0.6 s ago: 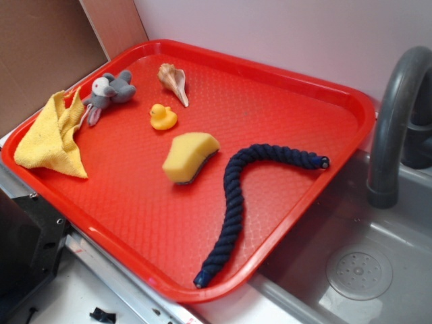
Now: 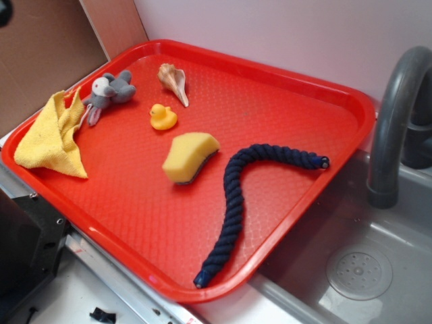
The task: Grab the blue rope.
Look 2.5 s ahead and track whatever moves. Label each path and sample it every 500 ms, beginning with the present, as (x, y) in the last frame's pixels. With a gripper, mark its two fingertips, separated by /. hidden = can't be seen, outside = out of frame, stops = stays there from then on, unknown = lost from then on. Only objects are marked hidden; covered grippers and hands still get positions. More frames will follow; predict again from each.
robot's right gripper: outside/(4, 16) (98, 18)/(126, 42) (209, 76)/(239, 104) (252, 134)/(276, 168) (263, 148)/(282, 180) (262, 155)/(271, 172)

